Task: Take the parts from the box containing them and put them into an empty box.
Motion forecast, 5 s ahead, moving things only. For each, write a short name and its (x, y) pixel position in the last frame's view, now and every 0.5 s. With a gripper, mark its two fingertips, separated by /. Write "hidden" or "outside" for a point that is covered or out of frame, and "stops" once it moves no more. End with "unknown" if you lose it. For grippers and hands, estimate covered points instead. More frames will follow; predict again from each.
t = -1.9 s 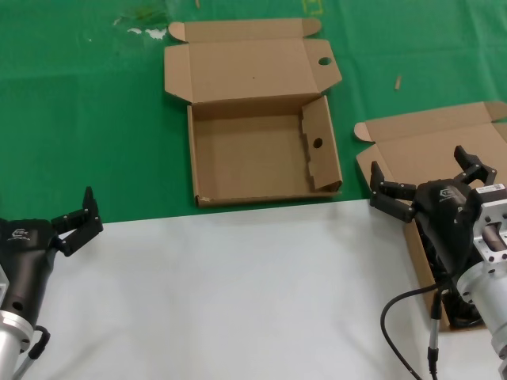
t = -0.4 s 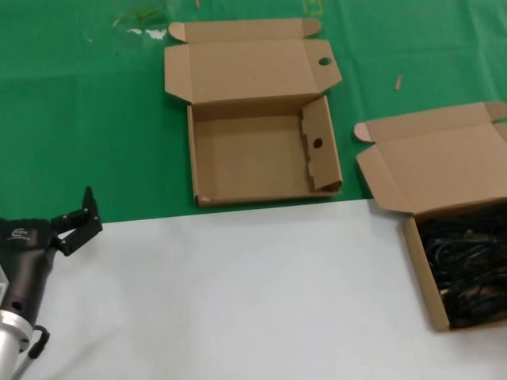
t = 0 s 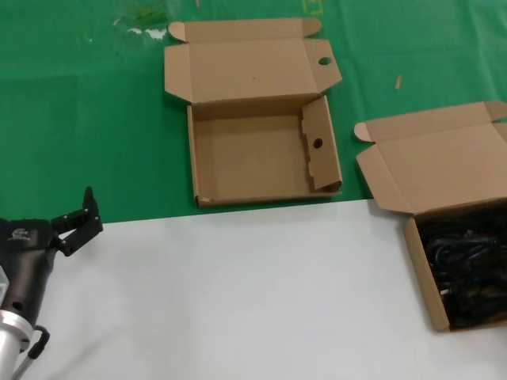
bundled black power cord: (478, 248) (478, 248) (478, 248) (477, 241) (478, 226) (365, 145) (267, 154) (255, 154) stops
robot's right gripper: (497, 272)/outside (491, 257)/outside (486, 259)/(499, 206) (486, 255)/(493, 225) (491, 234)/(496, 220) (368, 157)/(373, 142) (270, 163)/(270, 149) (269, 167)/(269, 146) (272, 176)/(271, 137) (278, 190)/(277, 125) (281, 196)/(280, 120)

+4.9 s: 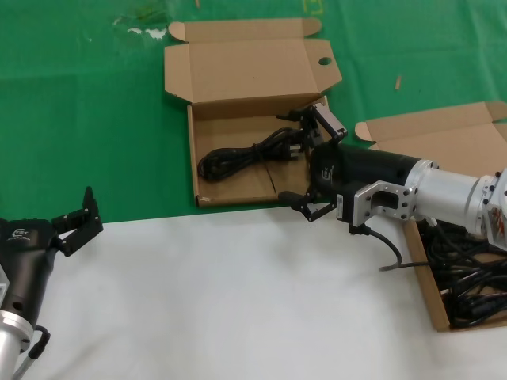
robot's right gripper: (281, 196)/(280, 120) (282, 197)/(281, 120) (279, 191)/(295, 113) (285, 182)/(323, 109) (303, 174)/(361, 114) (333, 168)/(405, 128) (372, 168)/(453, 150) (378, 168)/(459, 153) stops

